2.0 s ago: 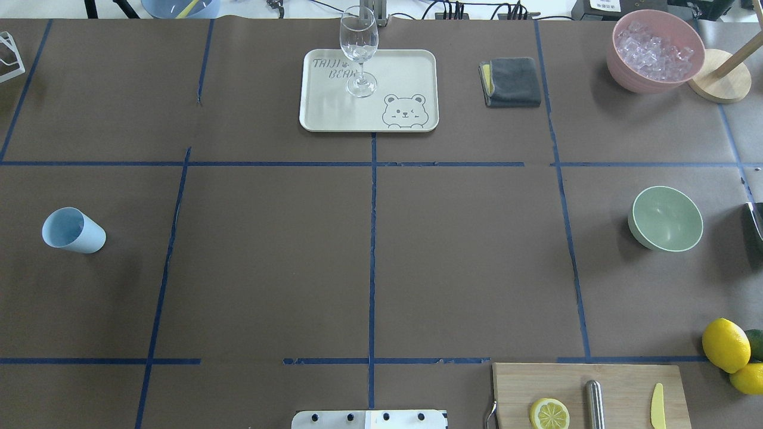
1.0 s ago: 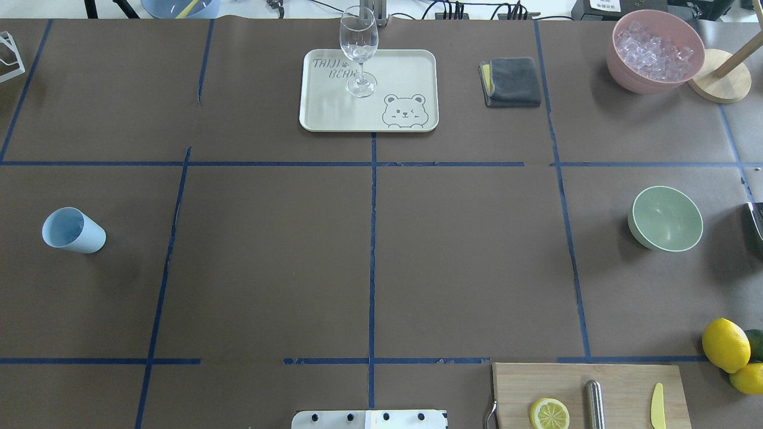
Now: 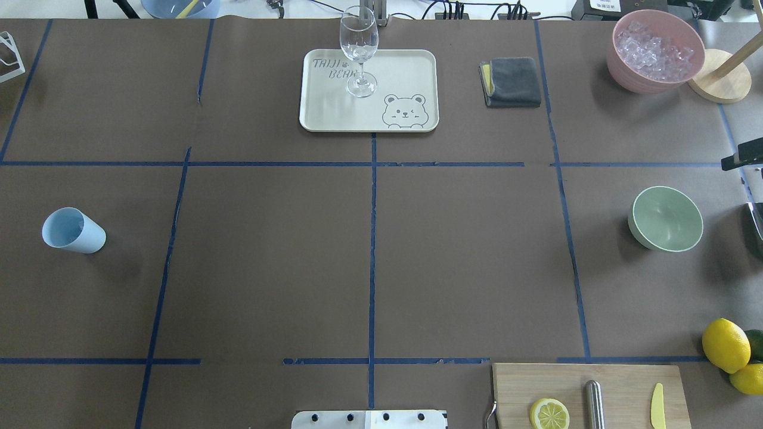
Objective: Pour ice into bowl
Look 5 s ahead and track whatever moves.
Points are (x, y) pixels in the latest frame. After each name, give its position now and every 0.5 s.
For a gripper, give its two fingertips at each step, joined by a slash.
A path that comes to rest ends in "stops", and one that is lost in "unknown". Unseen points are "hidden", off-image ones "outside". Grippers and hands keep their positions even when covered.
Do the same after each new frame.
green bowl: (665, 219) (665, 219) (665, 219) (665, 219) (664, 226) (659, 206) (610, 167) (514, 180) (415, 199) (335, 213) (317, 214)
robot's left gripper: outside outside/(7, 171) outside/(14, 185) outside/(15, 191) outside/(15, 192) outside/(25, 199) outside/(48, 230) (20, 257)/(70, 252) (39, 261)/(87, 256) (37, 246)/(85, 242) (43, 241)/(91, 237)
robot's right gripper: (723, 165)/(760, 173) (696, 208)/(733, 213) (683, 224)/(720, 227) (677, 229)/(708, 232) (684, 231)/(687, 231) (680, 217)/(682, 218) (637, 178)/(640, 179) (515, 192)/(518, 193) (424, 218)/(427, 218) (367, 228)/(369, 228) (345, 228)/(348, 229)

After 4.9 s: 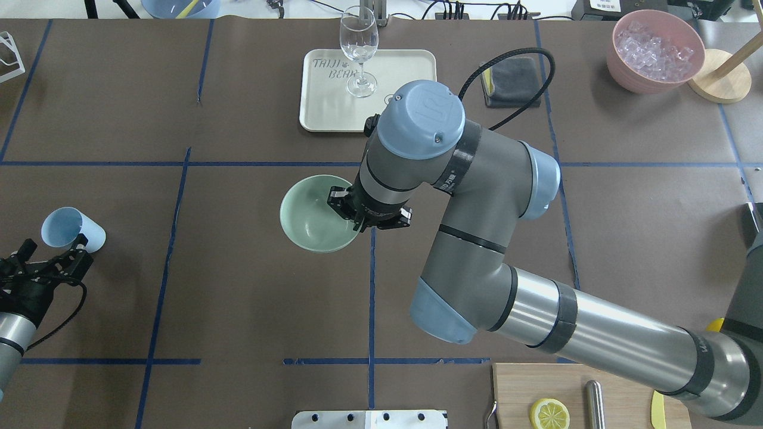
green bowl: (321, 213) (294, 219) (287, 222) (282, 227) (281, 228) (277, 228) (270, 230) stops
light blue cup: (74, 231) (78, 229) (75, 229) (72, 228) (70, 227) (67, 208) (56, 194) (66, 188) (93, 184) (139, 185) (185, 193)
robot's left gripper: (41, 241)/(89, 237) (66, 243)/(111, 239) (59, 237)/(105, 232) (48, 229)/(95, 223) (59, 225)/(93, 220) (60, 206)/(95, 203) (42, 190)/(79, 189) (42, 188)/(79, 186) (68, 181)/(107, 184) (136, 180)/(174, 186) (173, 188)/(210, 198)
robot's right gripper: (347, 227)/(350, 228) (328, 232)/(331, 233) (323, 233)/(326, 234) (318, 238)/(321, 239) (317, 239)/(320, 239) (316, 238)/(318, 239) (299, 239)/(301, 239) (276, 230)/(301, 236) (303, 215)/(350, 228) (391, 211)/(436, 224) (408, 214)/(453, 226)

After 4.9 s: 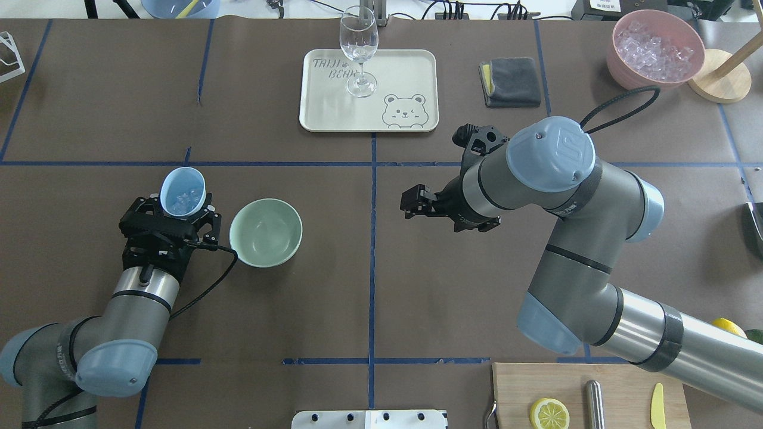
clear ice cubes: (185, 203) (192, 197) hidden hidden hidden hidden hidden (239, 222) (272, 236) stops
robot's left gripper: (170, 188)/(207, 196) (173, 178)/(209, 193) (173, 178)/(200, 196) (186, 184)/(201, 204) (191, 187)/(200, 208) (191, 184)/(196, 204) (189, 181)/(189, 199) (189, 179)/(186, 197) (189, 178)/(186, 197) (189, 174)/(187, 194) (197, 173)/(199, 197)

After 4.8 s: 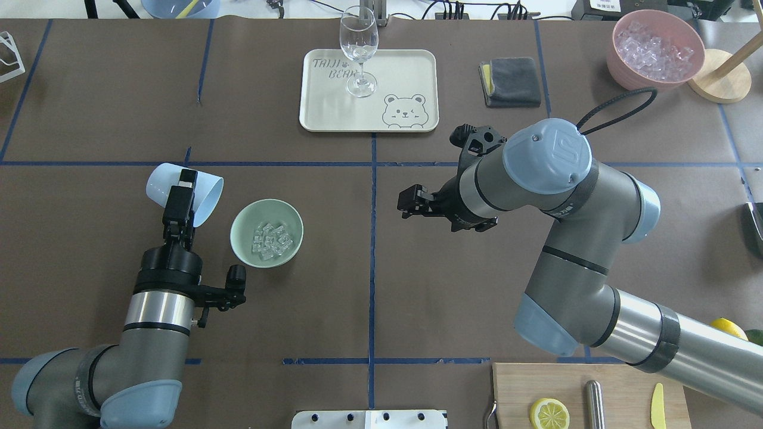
light blue cup: (185, 192) (193, 195) (168, 204) (116, 216) (64, 229) (36, 232) (31, 231) (29, 227) (34, 224) (39, 224) (42, 224)
robot's left gripper: (193, 173)/(193, 195) (202, 172)/(205, 199) (187, 177)/(200, 207) (117, 198)/(149, 223) (61, 218)/(97, 239) (29, 221)/(65, 237) (24, 226)/(57, 234) (24, 223)/(54, 226) (28, 218)/(59, 220) (36, 221)/(68, 224) (34, 218)/(68, 221)
robot's right gripper: (405, 214)/(450, 226) (404, 214)/(449, 226) (403, 214)/(448, 226) (402, 214)/(447, 226) (402, 215)/(447, 227) (402, 215)/(447, 228) (402, 215)/(446, 227) (400, 216)/(444, 228) (365, 209)/(411, 222) (311, 203)/(356, 216) (275, 221)/(321, 231)

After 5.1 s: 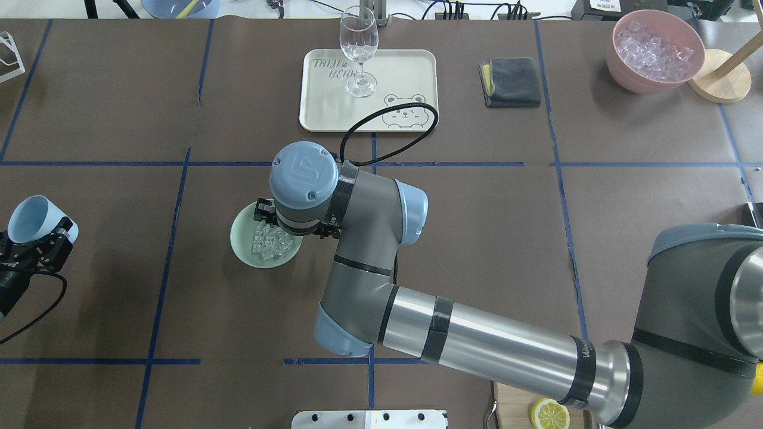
green bowl: (266, 232) (266, 232) (265, 231) (263, 222) (261, 212) (259, 203) (265, 201) (274, 201) (302, 199) (368, 193) (452, 209)
light blue cup: (42, 223) (48, 222) (56, 223) (60, 225) (60, 226) (61, 229) stops
clear ice cubes: (272, 240) (272, 240) (271, 238) (269, 230) (267, 220) (265, 213) (270, 210) (279, 211) (305, 210) (366, 204) (445, 218)
robot's left gripper: (35, 218)/(68, 221) (43, 217)/(77, 221) (49, 219)/(83, 222) (52, 220)/(86, 224) (51, 222)/(85, 226) (44, 224)/(88, 229) (42, 224)/(89, 229) (38, 219)/(86, 224) (27, 193)/(77, 200) outside/(45, 157) outside
robot's right gripper: (275, 226)/(320, 235) (281, 238)/(321, 245) (296, 238)/(302, 239) (296, 225)/(299, 225) (295, 214)/(297, 215) (294, 212)/(296, 212) (303, 210)/(305, 210) (309, 211)/(311, 211) (317, 210)/(319, 210) (394, 202)/(396, 203) (483, 217)/(485, 217)

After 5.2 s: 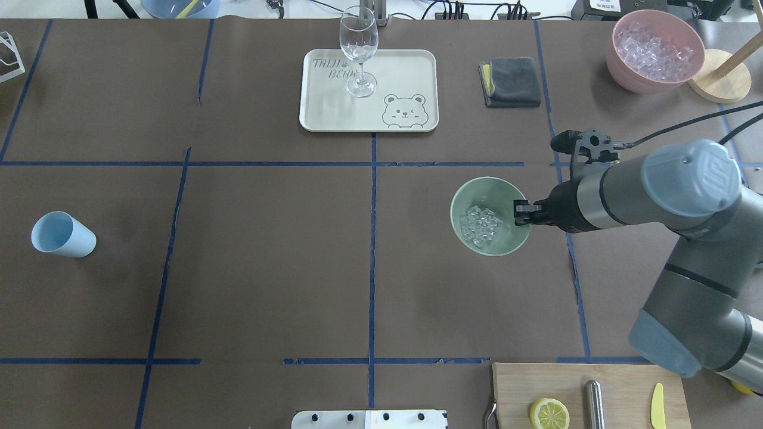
green bowl: (490, 216) (555, 220) (656, 223) (660, 224) stops
clear ice cubes: (482, 225) (543, 229) (643, 231) stops
robot's right gripper: (516, 220)/(518, 220) (609, 220)/(611, 220) (673, 225)/(675, 225) (683, 222)/(694, 223) (690, 209)/(724, 215) (714, 192)/(754, 193) outside outside outside outside outside

